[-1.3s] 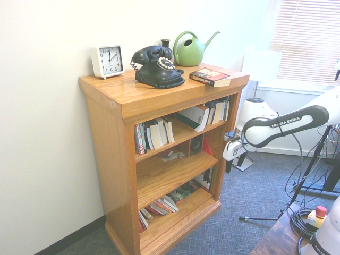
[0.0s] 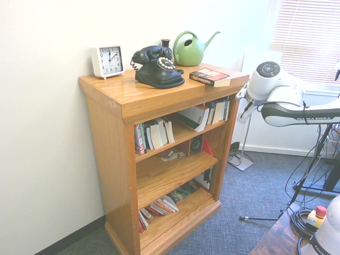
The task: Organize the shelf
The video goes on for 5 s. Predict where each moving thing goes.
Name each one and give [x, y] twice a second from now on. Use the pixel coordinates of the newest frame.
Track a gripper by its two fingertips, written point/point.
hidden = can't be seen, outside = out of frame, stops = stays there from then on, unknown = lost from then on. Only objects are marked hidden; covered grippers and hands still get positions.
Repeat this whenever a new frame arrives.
red and black paperback book: [210, 78] [210, 78] [210, 78] [210, 78] [210, 78] [210, 77] [211, 76] [221, 76] [231, 102] [203, 127] [180, 128]
robot gripper: [245, 108]/[237, 119] [238, 95]/[233, 108] [231, 82]/[228, 97] [226, 81]/[224, 97] [222, 77]/[220, 92] [220, 77]/[219, 88] [223, 78]/[221, 84] [234, 76]/[232, 83] [245, 99]/[241, 106] [215, 124]/[211, 129] [193, 125]/[187, 130]

